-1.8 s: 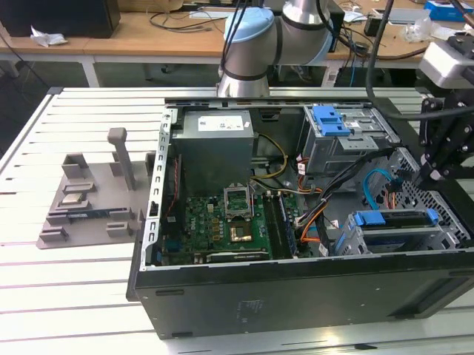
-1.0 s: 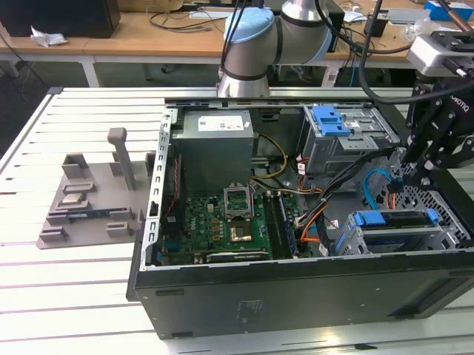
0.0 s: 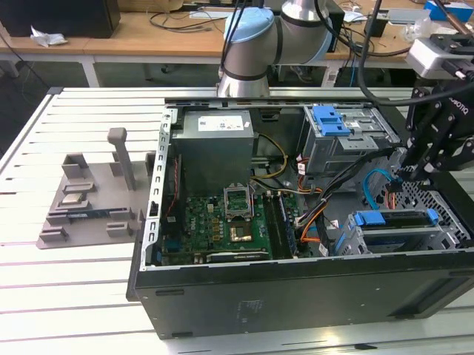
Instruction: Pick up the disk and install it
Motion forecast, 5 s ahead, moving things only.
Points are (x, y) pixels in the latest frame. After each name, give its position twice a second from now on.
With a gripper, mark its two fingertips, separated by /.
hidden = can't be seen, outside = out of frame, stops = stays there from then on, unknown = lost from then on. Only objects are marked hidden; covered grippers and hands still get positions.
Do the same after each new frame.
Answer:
red and orange SATA power cable: (392, 195) (392, 195) (392, 196) (393, 197) (395, 197) (396, 197) (397, 198) (397, 199) stops
black robot gripper: (398, 174)/(404, 180) (398, 175)/(404, 181) (399, 178)/(404, 184) (401, 184)/(406, 190) (403, 190)/(408, 195) (405, 195)/(410, 200) (406, 199)/(410, 204) (406, 202)/(410, 207) (406, 205)/(410, 210) (406, 208)/(410, 213) (406, 210)/(410, 215)

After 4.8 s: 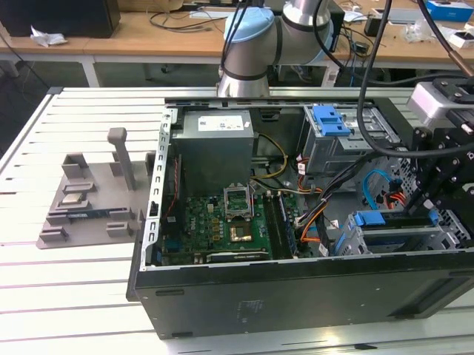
black robot gripper: (406, 209)/(410, 214) (406, 210)/(410, 215) (405, 211)/(410, 216) (408, 205)/(413, 211) (413, 196)/(417, 202) (417, 187)/(422, 193) (419, 182)/(426, 190) (419, 179)/(429, 191) (419, 176)/(431, 192) (419, 173)/(434, 193) (417, 171)/(435, 194)

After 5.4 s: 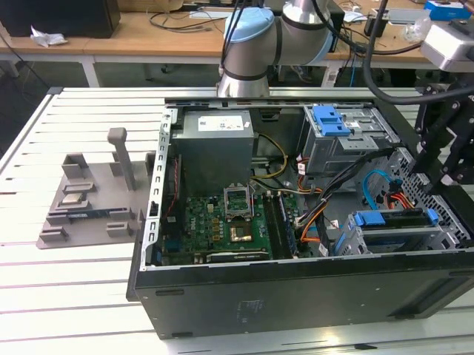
blue SATA data cable: (377, 184) (377, 184) (377, 185) (376, 186) (377, 187) (379, 189) (380, 193) stops
black robot gripper: (413, 170)/(430, 193) (394, 173)/(409, 194) (389, 176)/(400, 195) (387, 182)/(394, 195) (386, 186)/(391, 194) (388, 194)/(392, 200) (391, 203)/(395, 209) (392, 206)/(396, 212) stops

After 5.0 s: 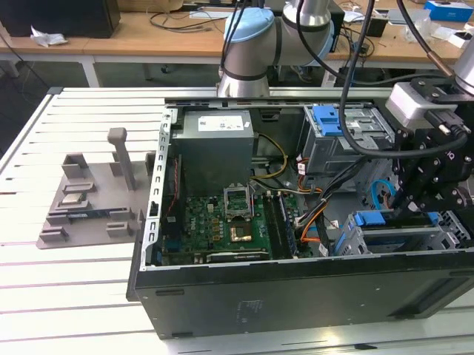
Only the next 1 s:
black robot gripper: (391, 209)/(396, 215) (397, 198)/(402, 204) (404, 187)/(409, 193)

